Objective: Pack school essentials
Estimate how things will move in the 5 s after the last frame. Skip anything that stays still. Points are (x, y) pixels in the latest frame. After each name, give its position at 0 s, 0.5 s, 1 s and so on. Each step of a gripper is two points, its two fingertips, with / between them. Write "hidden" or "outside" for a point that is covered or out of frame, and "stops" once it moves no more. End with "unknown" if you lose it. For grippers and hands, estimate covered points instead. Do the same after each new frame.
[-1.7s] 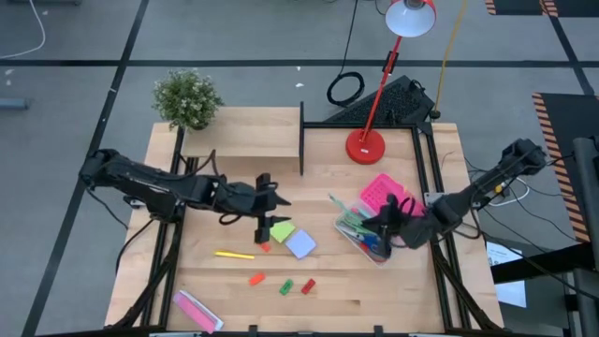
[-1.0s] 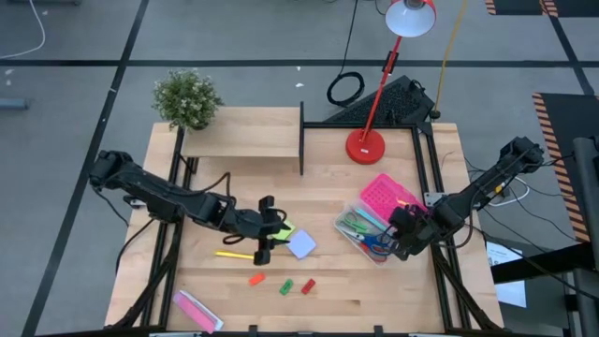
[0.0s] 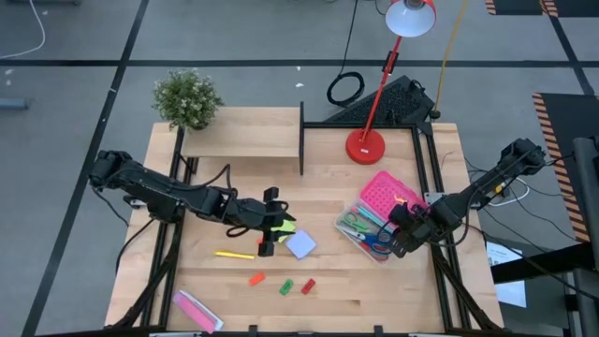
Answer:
yellow pen: (235, 255) hidden hidden (235, 255) (235, 255) (236, 254) (241, 255) (254, 254) (263, 253) (267, 253) (273, 257)
robot's left gripper: (296, 220)/(295, 232) (288, 240)/(287, 252) (255, 248)/(254, 259) (240, 251)/(239, 262) (239, 249)/(238, 256) (239, 253)/(239, 255) (244, 255)/(244, 258) (257, 254)/(256, 257) (268, 251)/(267, 254) (272, 252)/(271, 255) (273, 253)/(273, 256)
robot's right gripper: (392, 237)/(395, 232) (380, 232)/(382, 227) (364, 241)/(363, 235) (364, 241)/(364, 234) (364, 239)/(363, 232) (363, 238)/(362, 231) (351, 231)/(351, 225) (323, 245)/(323, 238) (284, 263)/(285, 249) (282, 259)/(282, 249) (283, 256)/(283, 255)

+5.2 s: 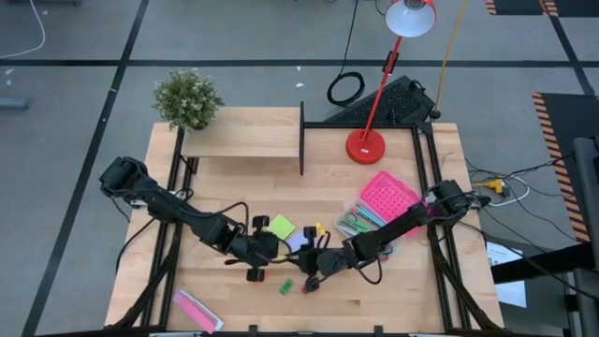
yellow pen: (276, 258) (298, 265) (337, 252) (359, 227) (370, 220) (374, 220) (374, 220) (373, 218) (372, 213) (368, 220) (368, 220)
robot's left gripper: (278, 247)/(277, 256) (276, 246)/(276, 262) (279, 260)/(278, 276) (280, 262)/(279, 278) (280, 261)/(280, 277) stops
robot's right gripper: (287, 258)/(287, 256) (312, 265)/(312, 263) (352, 255)/(352, 253) (370, 231)/(370, 229) (382, 223)/(383, 221) (385, 222)/(386, 221) (385, 222)/(386, 220) (384, 219)/(385, 217) (381, 217)/(383, 214) (377, 223)/(381, 214) (365, 240)/(366, 229)

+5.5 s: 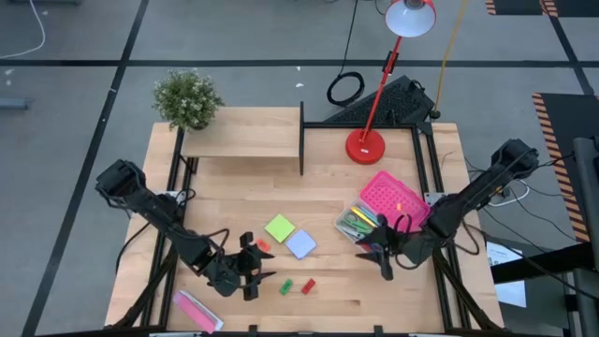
red sharpener: (308, 286) (308, 286) (308, 286) (308, 286) (308, 286) (308, 286) (320, 272) (334, 248) (347, 224) (352, 214) (351, 214)
robot's left gripper: (275, 258)/(276, 273) (281, 277)/(282, 292) (283, 271)/(284, 286) stops
robot's right gripper: (356, 254)/(355, 244) (334, 278)/(332, 267) (311, 300)/(305, 286) (311, 291)/(305, 280) (312, 286)/(308, 280) (312, 286)/(309, 281) (323, 274)/(321, 268) (346, 240)/(347, 234) (355, 219)/(358, 215) stops

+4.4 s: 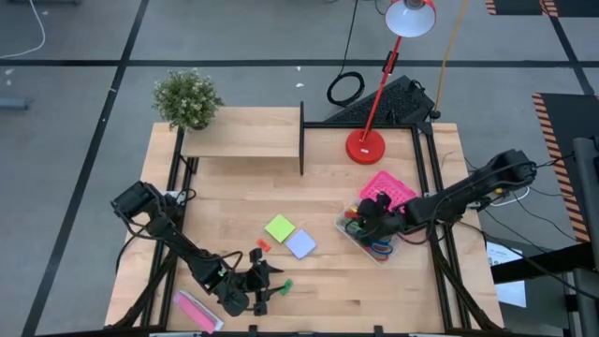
green sharpener: (286, 286) (286, 286) (286, 286) (286, 286) (286, 286) (287, 287) (288, 286) (290, 279) (298, 272) (302, 270) (304, 270)
robot's left gripper: (284, 272)/(285, 287) (284, 273)/(286, 288) (284, 273)/(286, 288) (286, 284)/(288, 299) (285, 282)/(290, 296) (283, 279)/(288, 292) (281, 283)/(283, 288) (289, 275)/(290, 282) (298, 268)/(299, 275) (308, 271)/(308, 278) (307, 269)/(308, 276)
robot's right gripper: (353, 218)/(356, 213) (352, 217)/(356, 212) (351, 218)/(356, 211) (353, 229)/(356, 220) (352, 232)/(355, 223) (351, 233)/(354, 223) (351, 233)/(353, 223) (333, 257)/(332, 245) (314, 275)/(311, 260) (308, 277)/(306, 261) (308, 274)/(306, 264)

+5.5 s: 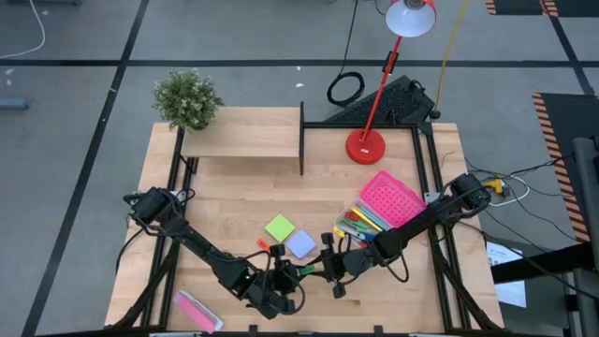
green sharpener: (307, 270) (311, 268) (331, 239) (345, 221) stops
robot's left gripper: (305, 267)/(307, 274) (303, 264)/(306, 278) (289, 258)/(294, 275) (290, 263)/(294, 277) (290, 262)/(294, 277) (288, 266)/(291, 281) (278, 273)/(281, 288) (279, 272)/(282, 286) (278, 272)/(281, 286) (267, 273)/(269, 287) (265, 273)/(268, 287)
robot's right gripper: (308, 272)/(306, 266) (309, 273)/(308, 267) (331, 245)/(332, 240) (348, 221)/(350, 216) (351, 226)/(353, 221) (353, 227)/(357, 217) (358, 236)/(360, 226) (352, 229)/(353, 228) (356, 221)/(356, 221) (354, 224)/(354, 223) (359, 220)/(359, 219)

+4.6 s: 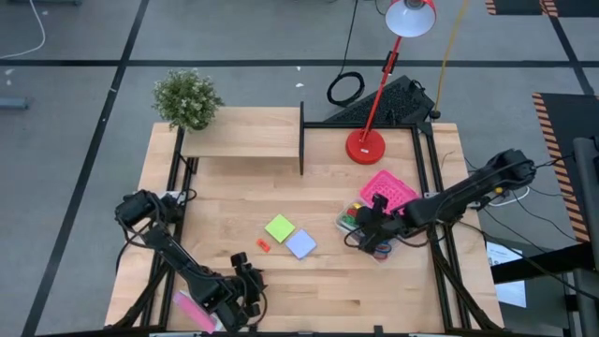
orange sharpener: hidden hidden (256, 279) (256, 279) (256, 279) (256, 279) (263, 278) (281, 276) (291, 275) stops
robot's left gripper: (264, 271)/(267, 285) (266, 274)/(269, 288) (263, 273)/(265, 286) (254, 273)/(257, 286) (254, 274)/(258, 287) (256, 275)/(258, 281) (260, 271)/(262, 277) (283, 267)/(284, 274) (292, 273)/(292, 279) (294, 275)/(293, 282) (296, 272)/(295, 284)
robot's right gripper: (355, 223)/(355, 222) (359, 220)/(359, 219) (357, 221)/(357, 221) (356, 234)/(357, 234) (356, 240)/(356, 239) (355, 240)/(355, 239) (349, 240)/(349, 240) (322, 271)/(321, 265) (301, 281)/(298, 273) (298, 281)/(296, 277) (298, 283)/(297, 283)

